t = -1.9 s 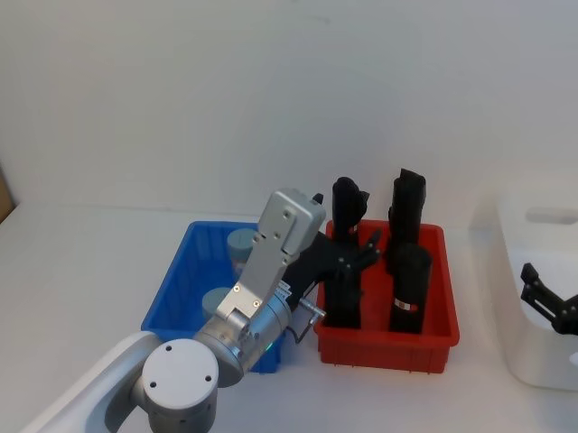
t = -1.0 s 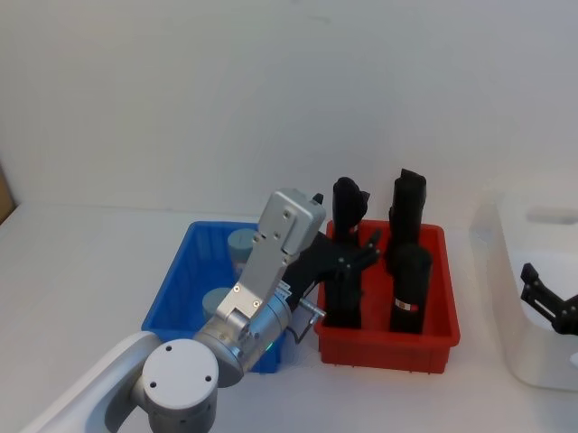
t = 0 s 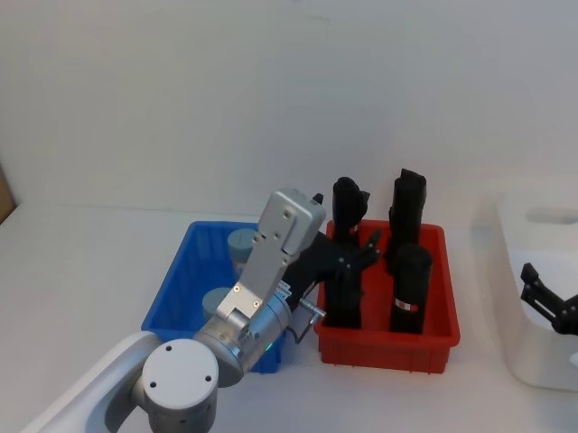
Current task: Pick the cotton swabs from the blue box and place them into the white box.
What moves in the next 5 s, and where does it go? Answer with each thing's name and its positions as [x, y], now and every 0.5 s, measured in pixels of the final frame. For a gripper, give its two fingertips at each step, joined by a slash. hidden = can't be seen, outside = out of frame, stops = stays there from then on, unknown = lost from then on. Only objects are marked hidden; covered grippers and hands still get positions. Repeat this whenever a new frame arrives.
robot's right gripper: [526, 270]/outside [526, 270]/outside [526, 270]/outside [526, 270]/outside [508, 275]/[569, 257] [469, 298]/[521, 273] [448, 296]/[495, 268] [427, 295]/[473, 266] [404, 293]/[450, 264] [387, 292]/[432, 265] [386, 287]/[420, 268]

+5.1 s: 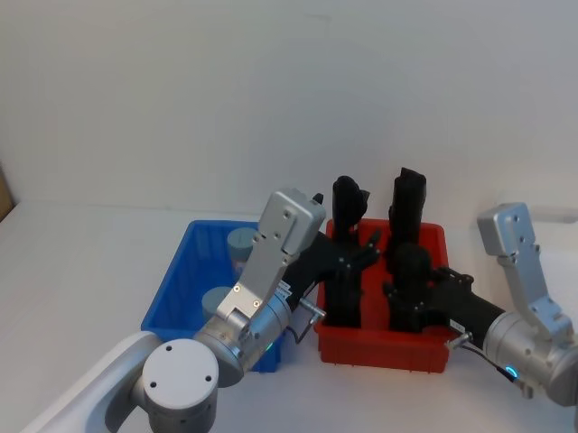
folded black umbrella: [409, 288] [406, 289] [406, 289] [406, 289] [408, 287] [427, 259] [484, 191] [548, 158] [571, 208] [568, 281] [553, 289]
robot's left gripper: [319, 203]/[374, 237] [319, 203]/[374, 237] [319, 203]/[374, 237] [319, 203]/[374, 237] [319, 203]/[374, 237] [319, 203]/[374, 237] [319, 203]/[374, 237] [319, 203]/[374, 237] [319, 203]/[374, 237] [319, 203]/[374, 237] [301, 195]/[355, 230]
robot's right gripper: [387, 286]/[417, 269] [392, 283]/[410, 273] [393, 282]/[409, 273] [393, 283]/[409, 273] [393, 283]/[409, 273] [412, 249]/[430, 240] [467, 171]/[488, 164] [562, 114]/outside outside outside outside

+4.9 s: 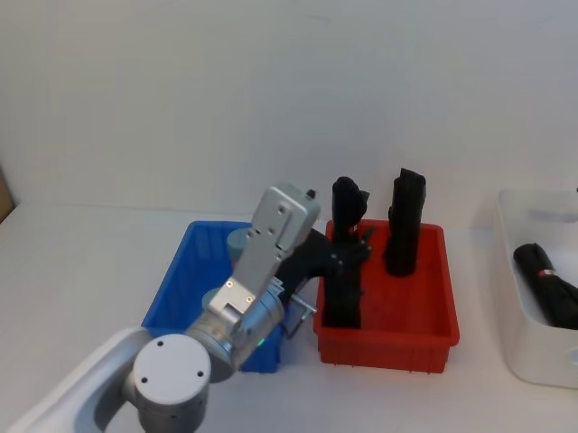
robot's left gripper: [311, 199]/[365, 233] [238, 184]/[295, 215] [189, 193]/[246, 218] [193, 214]/[244, 244] [199, 230]/[245, 262] [201, 249]/[246, 278] [207, 266]/[252, 291] [207, 279]/[251, 304] [201, 289]/[246, 314] [200, 297]/[243, 320] [207, 302]/[236, 318]

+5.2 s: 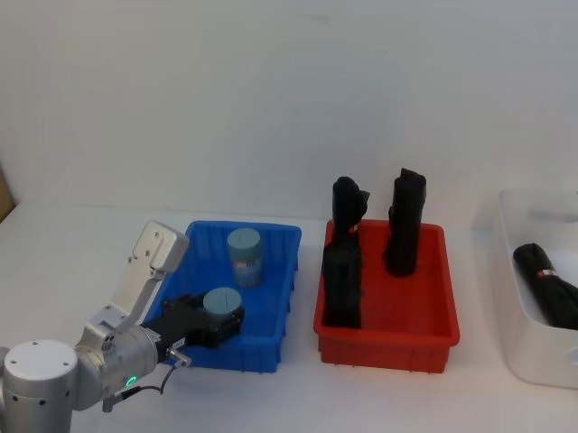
cotton swab jar with blue lid: [223, 313] [229, 301] [251, 252] [280, 193] [338, 125] [397, 87] [419, 91] [434, 109] [445, 137] [450, 149] [454, 156]
robot's left gripper: [207, 303]/[236, 319] [212, 286]/[242, 302] [228, 238]/[259, 258] [258, 173]/[293, 197] [311, 96]/[350, 127] [392, 54]/[434, 90] [405, 64]/[448, 96] [406, 86]/[447, 116] [420, 114]/[461, 142] [428, 132]/[468, 159] [435, 138]/[474, 166]
robot's right gripper: outside outside [576, 163]/outside [531, 162]/outside [467, 182]/[524, 145] [422, 219]/[469, 171] [418, 213]/[468, 165] [417, 211]/[468, 164] [420, 202]/[474, 157] [430, 190]/[486, 145] [425, 190]/[475, 141]

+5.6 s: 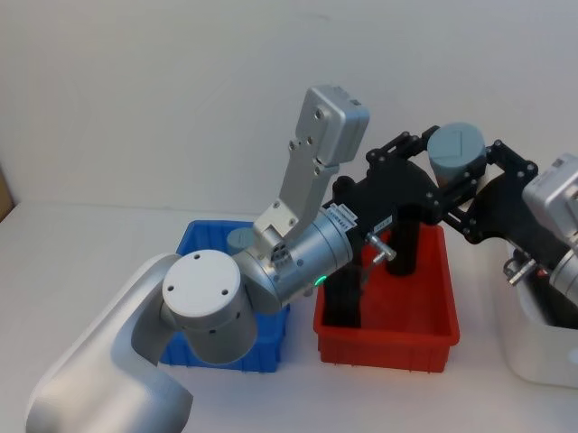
cotton swab jar with blue lid: [459, 165] [472, 169] [482, 172] hidden hidden hidden [573, 218] [560, 190] [562, 182] [554, 261] [551, 317]
robot's left gripper: [437, 140]/[476, 168] [430, 136]/[484, 175] stops
robot's right gripper: [429, 183]/[464, 147] [426, 185]/[460, 148] [469, 188]/[508, 157] [548, 199]/outside outside outside [543, 231]/outside [517, 197]/[551, 176] [532, 197]/[567, 176] [535, 204]/[576, 179] [532, 209]/outside

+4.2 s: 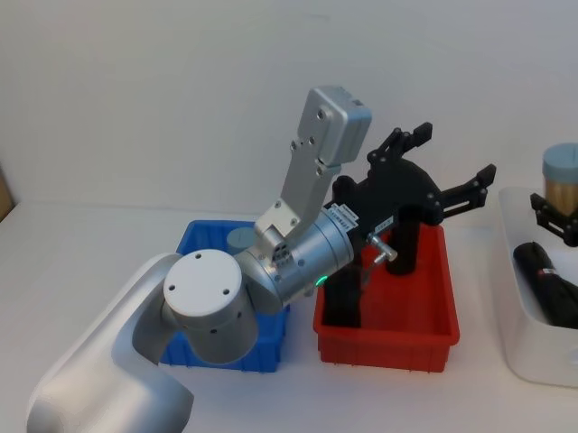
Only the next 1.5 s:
cotton swab jar with blue lid: [566, 184] [546, 312] [554, 320] [558, 325]
robot's right gripper: [535, 200]/[571, 179] [532, 207]/outside stops

